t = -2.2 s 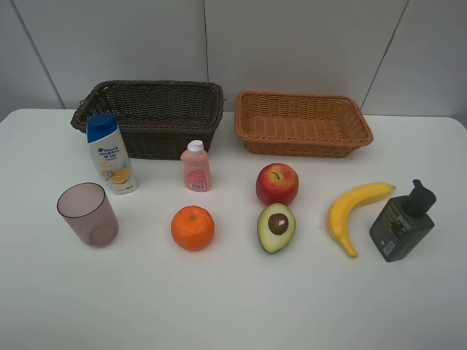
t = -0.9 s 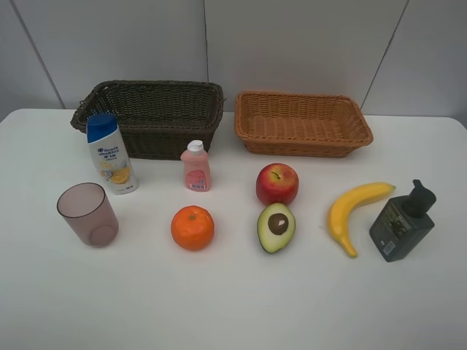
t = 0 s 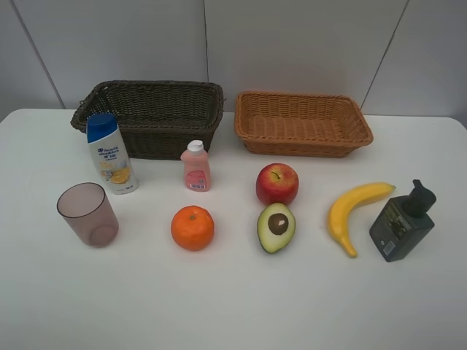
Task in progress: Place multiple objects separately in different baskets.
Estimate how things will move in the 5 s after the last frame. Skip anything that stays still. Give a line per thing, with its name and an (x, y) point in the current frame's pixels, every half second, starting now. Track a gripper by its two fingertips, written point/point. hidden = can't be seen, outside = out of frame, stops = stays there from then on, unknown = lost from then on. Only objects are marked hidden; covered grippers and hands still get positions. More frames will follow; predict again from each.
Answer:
black robot gripper: outside outside outside outside (440, 185)/(419, 183) (414, 206)/(397, 196) (398, 220)/(382, 210) (394, 235)/(375, 224) (393, 238)/(374, 228) (397, 235)/(387, 223) (398, 236)/(391, 223)

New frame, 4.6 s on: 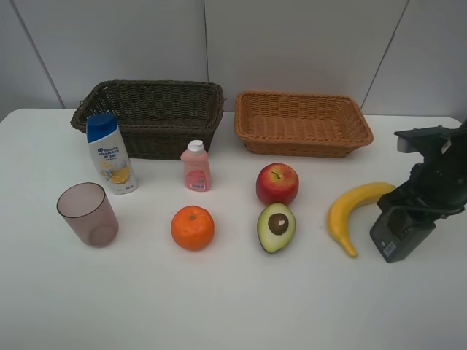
dark pump bottle: (404, 225) (405, 226) (412, 212) (400, 165) (338, 99) (262, 68) (204, 60) (200, 72) (199, 84) (199, 86) (191, 104)
black robot gripper: (398, 234)/(390, 222) (398, 236)/(392, 223) (404, 221)/(402, 208) (391, 170)/(398, 163) (330, 103)/(345, 101) (254, 72)/(271, 71) (197, 66)/(212, 64) (191, 81)/(204, 77) (188, 96)/(199, 89) (188, 98)/(199, 91) (180, 95)/(203, 86)

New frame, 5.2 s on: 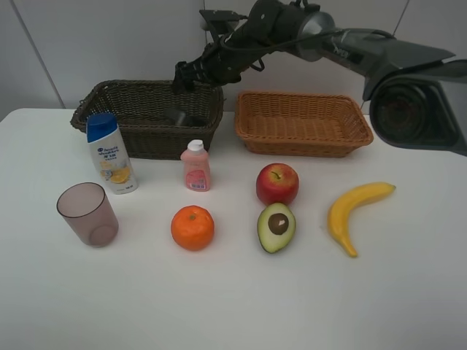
black robot gripper: (175, 93)/(205, 82) (175, 95)/(205, 83) (174, 86)/(209, 76) (192, 79)/(232, 68) (215, 73)/(258, 60) (233, 68)/(280, 53) (264, 100)/(309, 78) (304, 143)/(338, 114) (341, 183)/(358, 155) (362, 204)/(370, 177) (360, 211)/(364, 184)

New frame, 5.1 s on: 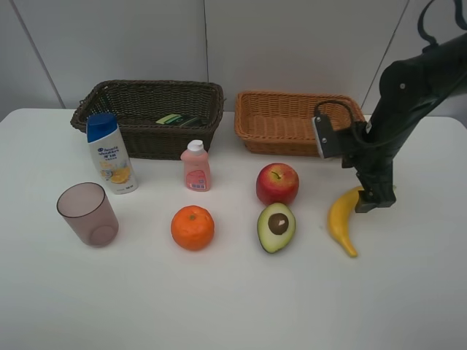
yellow banana: (352, 210) (352, 210) (352, 210) (352, 209) (358, 208) (374, 189) (372, 143) (347, 95) (321, 85) (310, 100) (305, 115)
black robot gripper: (360, 212)/(363, 184) (358, 219)/(357, 190) (356, 219)/(357, 192) (355, 215)/(358, 195) (361, 214)/(363, 194) (378, 195)/(379, 174) (377, 149)/(378, 130) (351, 104)/(355, 86) (325, 94)/(330, 78) (313, 109)/(318, 94) (309, 117)/(317, 102)

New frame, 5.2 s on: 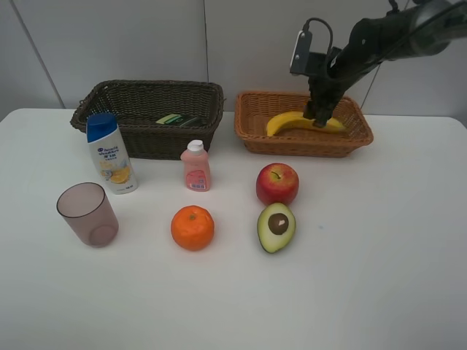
black robot gripper: (308, 119)/(319, 104) (304, 122)/(321, 104) (305, 117)/(324, 100) (305, 107)/(330, 91) (300, 92)/(342, 80) (278, 109)/(325, 104) (263, 152)/(311, 144) (254, 166)/(302, 157) (254, 181)/(299, 172) (254, 194)/(300, 184) (256, 198)/(300, 188)

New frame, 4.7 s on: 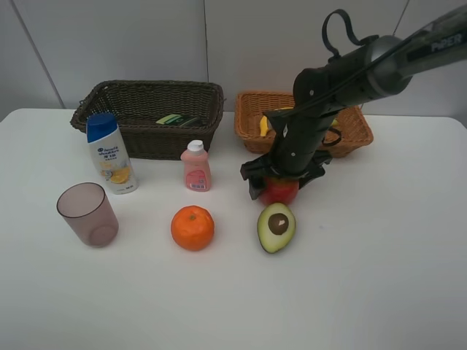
red apple: (277, 184) (279, 186) (281, 187) (282, 165) (284, 136) (316, 99) (339, 95) (337, 107) (332, 113) (329, 116) (326, 119)
black robot gripper: (254, 198)/(300, 188) (257, 198)/(299, 188) (260, 201)/(301, 189) (260, 178)/(303, 164) (260, 151)/(306, 133) (293, 109)/(338, 94) (318, 104)/(360, 91) (316, 117)/(357, 103) (312, 121)/(353, 108) stops

